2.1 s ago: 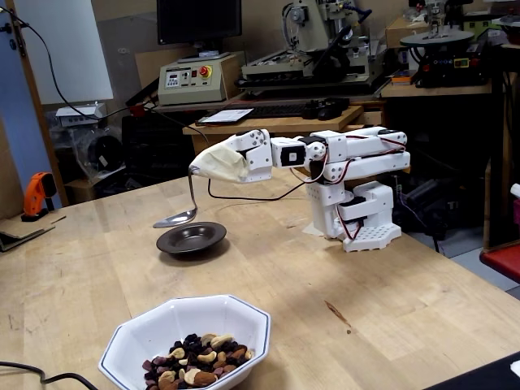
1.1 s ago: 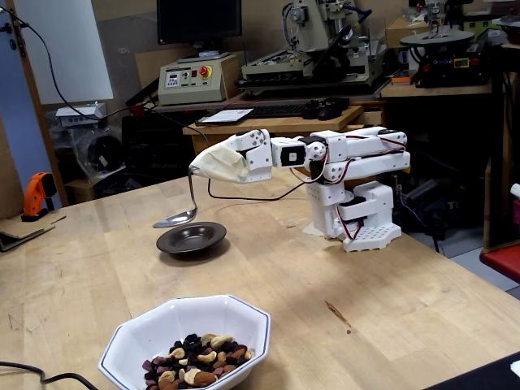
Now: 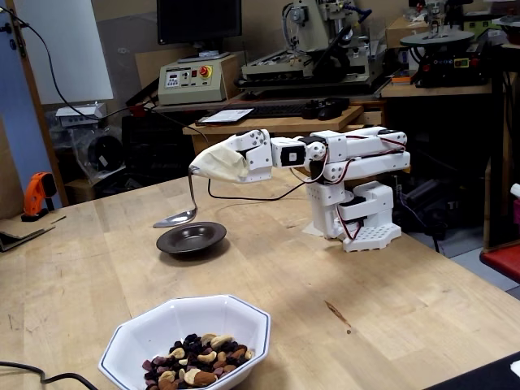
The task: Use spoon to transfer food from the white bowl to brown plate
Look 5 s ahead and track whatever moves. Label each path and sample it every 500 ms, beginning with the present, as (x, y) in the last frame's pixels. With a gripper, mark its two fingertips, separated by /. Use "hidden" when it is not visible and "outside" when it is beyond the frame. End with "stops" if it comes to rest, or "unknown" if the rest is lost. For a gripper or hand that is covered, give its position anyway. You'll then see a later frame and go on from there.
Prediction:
bent metal spoon: (186, 206) (186, 206) (186, 206) (190, 225) (194, 238) (196, 245) (182, 250) (187, 248) (215, 263) (210, 275) (196, 289)
taped white gripper: (190, 167)/(193, 172) (190, 167)/(193, 172) (190, 167)/(193, 172) (191, 188)/(194, 193) (191, 200)/(194, 205) (188, 203)/(192, 208) (178, 212)/(182, 218) (190, 206)/(194, 212) (216, 217)/(220, 224) (212, 228)/(216, 234) (199, 242)/(203, 248)

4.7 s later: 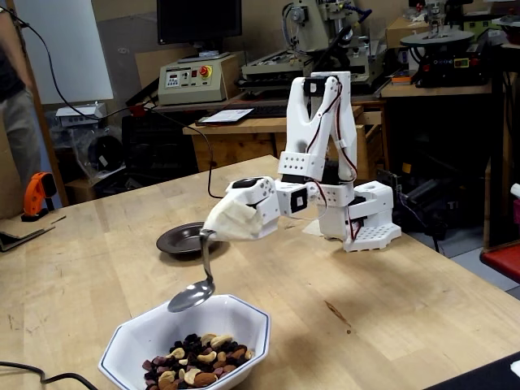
bent metal spoon: (200, 280) (193, 295) (187, 306) (180, 310) (178, 330) (173, 336) (176, 338) (179, 339) (202, 346) (215, 349) (221, 349)
small portion of nuts and raisins: (197, 357) (197, 357) (197, 357) (197, 357) (196, 358) (194, 361) (193, 362) (193, 362) (210, 364) (219, 365) (221, 365)
taped white gripper: (202, 232)/(206, 238) (197, 248)/(201, 255) (194, 261)/(198, 268) (194, 268)/(199, 275) (197, 290)/(203, 297) (195, 298)/(202, 305) (199, 300)/(205, 307) (200, 301)/(207, 307) (226, 308)/(233, 316) (230, 306)/(237, 313) (224, 302)/(230, 310)

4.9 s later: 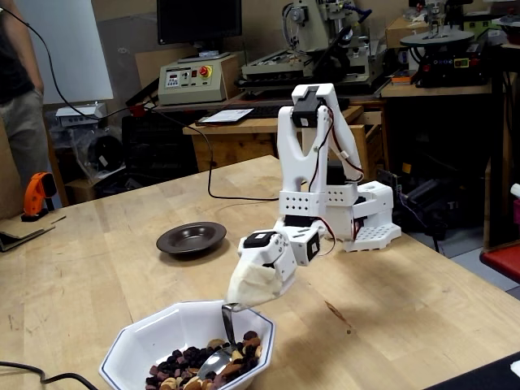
bent metal spoon: (221, 349) (220, 348) (220, 325) (212, 306) (192, 290) (172, 276) (154, 271) (136, 257) (140, 243) (144, 230) (149, 217)
small portion of nuts and raisins: (222, 365) (219, 366) (215, 345) (204, 326) (182, 309) (162, 294) (143, 289) (123, 273) (128, 259) (133, 244) (138, 230)
taped white gripper: (225, 302)/(232, 310) (219, 302)/(224, 310) (218, 275)/(224, 282) (211, 253)/(217, 260) (194, 238)/(200, 246) (177, 227)/(182, 234) (155, 225)/(160, 232) (137, 214)/(141, 221) (141, 204)/(145, 210) (146, 193)/(149, 199) (150, 183)/(153, 189)

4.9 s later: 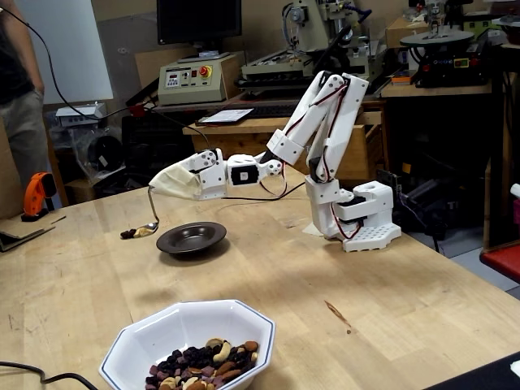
bent metal spoon: (148, 219) (153, 207) (169, 210) (171, 191) (172, 182) (176, 177) (176, 177) (182, 189) (189, 208) (191, 211) (186, 214)
small portion of nuts and raisins: (137, 232) (143, 219) (159, 221) (160, 200) (162, 192) (166, 186) (167, 186) (173, 199) (182, 217) (184, 220) (180, 223)
taped white gripper: (149, 185)/(153, 191) (153, 175)/(156, 181) (167, 179)/(170, 184) (173, 161)/(175, 166) (177, 153)/(179, 159) (179, 149)/(182, 155) (180, 149)/(182, 154) (181, 162)/(183, 167) (184, 179)/(187, 184) (185, 183)/(188, 188) (181, 186)/(184, 191)

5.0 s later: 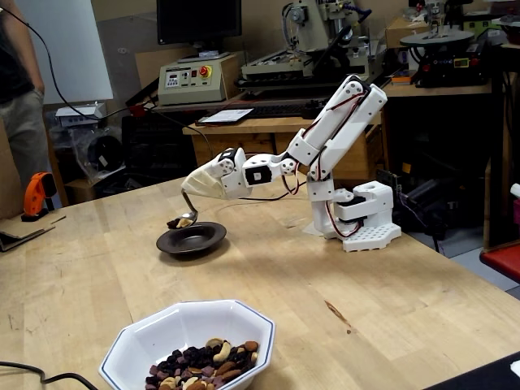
bent metal spoon: (186, 214) (186, 211) (184, 210) (185, 207) (185, 205) (183, 204) (181, 206) (182, 212) (180, 220) (170, 212) (154, 208)
small portion of nuts and raisins: (180, 223) (180, 219) (180, 220) (181, 222) (181, 223) (187, 232) (193, 240) stops
taped white gripper: (181, 186)/(184, 191) (181, 187)/(184, 192) (181, 187)/(184, 192) (181, 187)/(184, 191) (181, 186)/(184, 191) (180, 188)/(183, 192) (179, 189)/(182, 194) (179, 190)/(182, 195) (177, 189)/(181, 194) (169, 178)/(171, 183) (152, 172)/(155, 178)

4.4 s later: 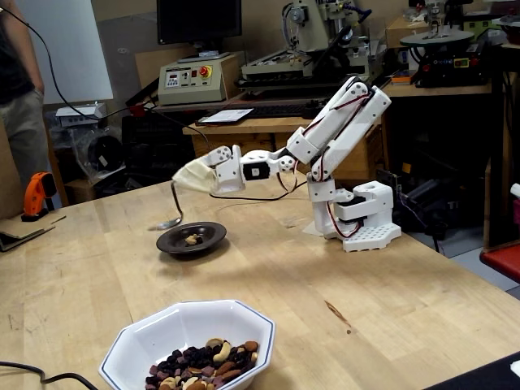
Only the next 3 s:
bent metal spoon: (173, 213) (157, 209) (142, 204) (126, 200) (164, 162) (187, 156) (184, 177)
taped white gripper: (172, 179)/(175, 184) (155, 173)/(158, 179) (138, 167)/(141, 174) (121, 162)/(124, 168) (163, 122)/(166, 128) (189, 116)/(193, 123) (187, 139)/(190, 145)

